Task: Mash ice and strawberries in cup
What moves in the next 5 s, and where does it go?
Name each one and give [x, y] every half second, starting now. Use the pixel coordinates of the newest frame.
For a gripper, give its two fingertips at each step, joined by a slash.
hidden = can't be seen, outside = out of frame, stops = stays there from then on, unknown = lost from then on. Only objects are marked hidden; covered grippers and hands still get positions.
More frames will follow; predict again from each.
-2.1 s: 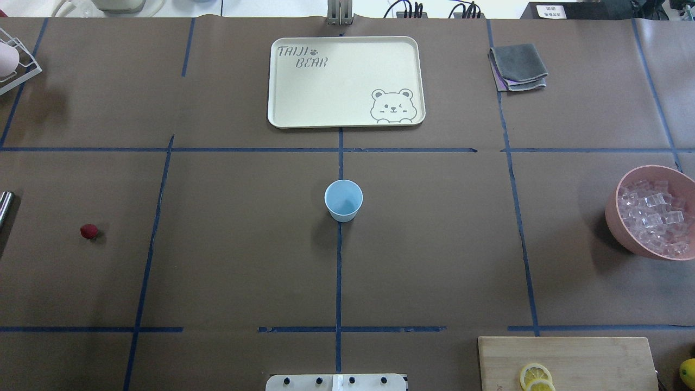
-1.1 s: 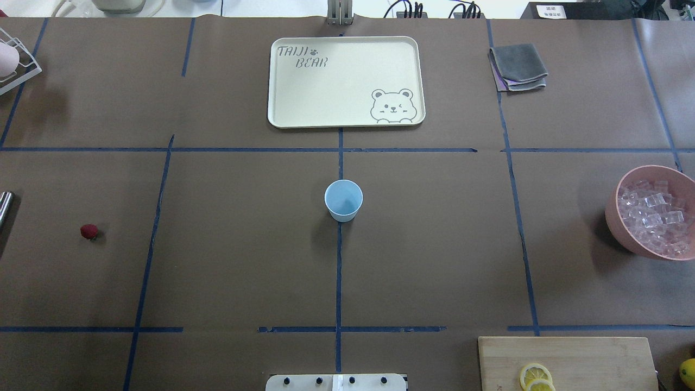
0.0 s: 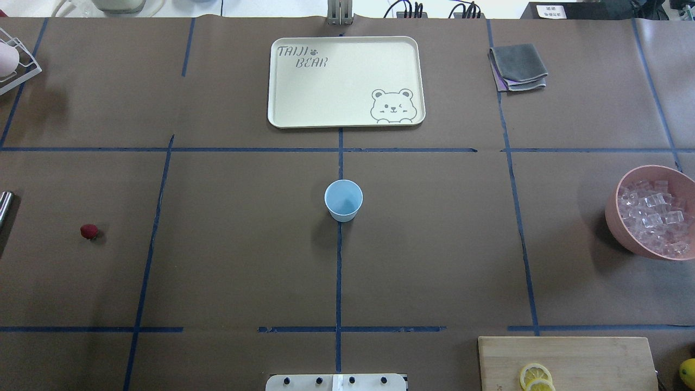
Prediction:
clear ice cube: [654, 201] [654, 201] [654, 201] [654, 201] [654, 201] [652, 199] [633, 192] [533, 187] [432, 183] [365, 186] [344, 192]
robot's right gripper: outside [674, 203]/outside [649, 205]/[685, 195] [641, 205]/[676, 195] [642, 204]/[665, 198] [647, 202]/[656, 199] [628, 179]/[637, 177] [555, 161]/[564, 162] [440, 176]/[450, 181] [350, 183]/[360, 189] [337, 185]/[345, 191]

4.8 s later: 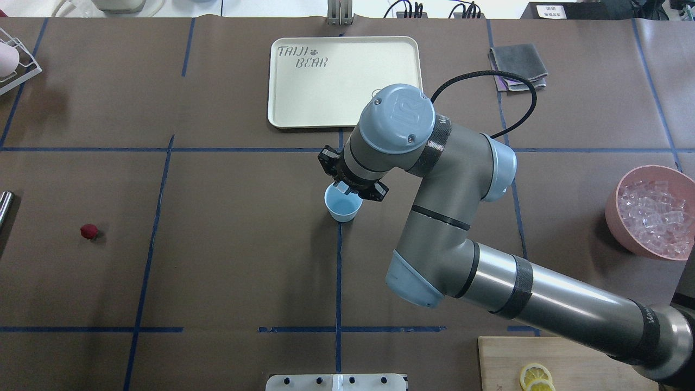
clear ice cube: [343, 189] [345, 196] [343, 203] stops
robot's right gripper: [338, 183]/[347, 189] [333, 184]/[350, 196] [329, 174]/[366, 199] [446, 172]/[486, 196] [580, 185]/[626, 201] [629, 200]/[676, 221] [635, 204]/[674, 228] [638, 208]/[672, 230] [639, 211]/[669, 230] stops

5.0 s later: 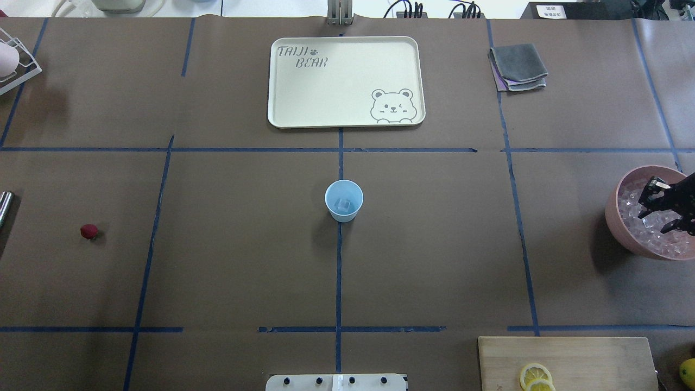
clear ice cube: [652, 222] [650, 223] [644, 219] [586, 201] [425, 191] [344, 196] [339, 199] [340, 203] stops
robot's right gripper: [640, 215]/[664, 230] [643, 220]/[656, 229] [631, 213]/[645, 222] [555, 185]/[567, 194] [421, 185]/[433, 195] [333, 190]/[343, 200] [328, 190]/[338, 200] [329, 190]/[341, 202] [329, 184]/[349, 204] [437, 171]/[459, 191] [572, 200]/[611, 214]

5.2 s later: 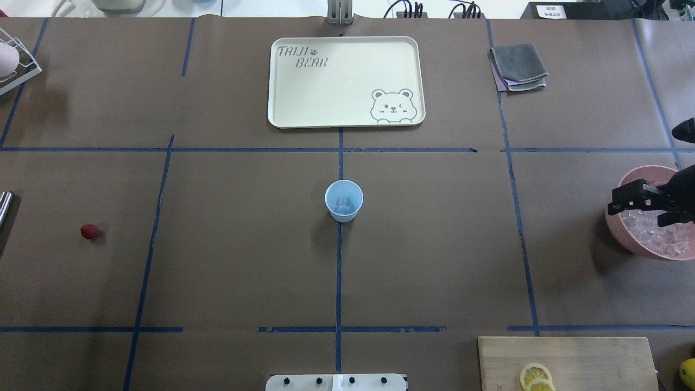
clear ice cube: [673, 217] [673, 217] [673, 217] [673, 217] [671, 217] [664, 210] [605, 187] [482, 178] [380, 180] [341, 185] [337, 203]
robot's right gripper: [602, 209]/[648, 220] [638, 217]/[686, 222] [653, 224]/outside [652, 223]/[692, 221] [657, 222]/[680, 221] [664, 216]/[676, 216] [621, 184]/[632, 186] [483, 174]/[492, 181] [360, 174]/[369, 182] [332, 182]/[340, 190] [331, 193]/[342, 203]

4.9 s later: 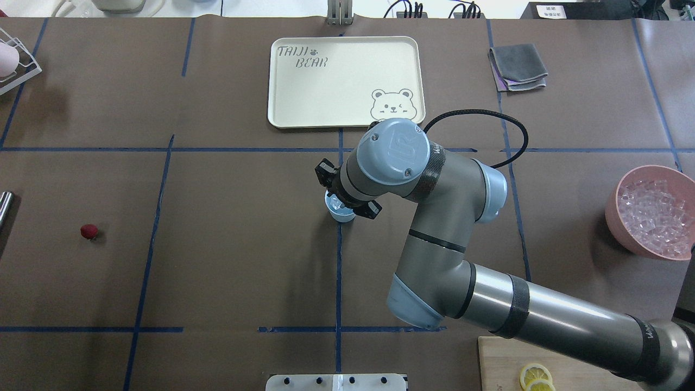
red strawberry: [89, 231] [89, 231] [89, 231] [89, 231] [89, 231] [89, 231] [89, 231] [91, 231] [98, 230] [160, 213] [321, 202]
robot's left gripper: outside outside outside outside/[16, 202] [51, 224]/[92, 224] [60, 229]/[101, 228] [69, 232]/[109, 232] [78, 232]/[113, 232] [102, 230]/[116, 230] [206, 208]/[219, 204] [324, 204]/[338, 199]
robot's right gripper: [331, 194]/[341, 202] [331, 185]/[350, 202] [430, 151]/[468, 181] [594, 161]/[637, 182] [634, 174]/[678, 190] stops

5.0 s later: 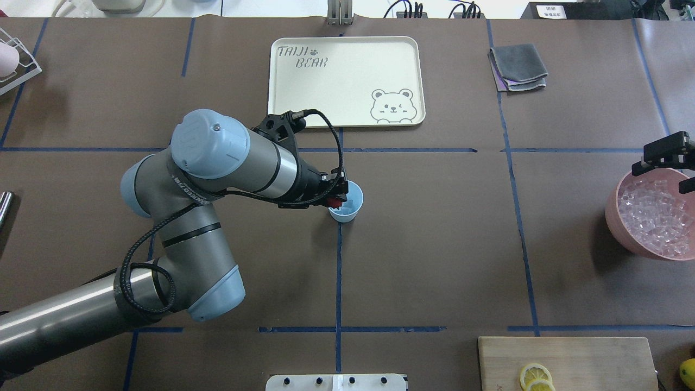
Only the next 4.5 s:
red strawberry: [336, 201] [339, 193] [342, 184] [345, 188] [347, 195] stops
robot's left gripper: [328, 203]/[341, 198] [341, 188]/[354, 184] [338, 183]/[352, 178] [333, 185]/[356, 176] [310, 182]/[336, 173] [158, 162]/[183, 160] [3, 166]/[28, 173] outside outside outside/[6, 208]
robot's right gripper: [634, 172]/[677, 188] [634, 172]/[677, 188] [633, 172]/[677, 188] [633, 172]/[677, 189] [633, 173]/[677, 189] [634, 174]/[678, 191] [647, 175]/[692, 191] [683, 167]/outside outside outside

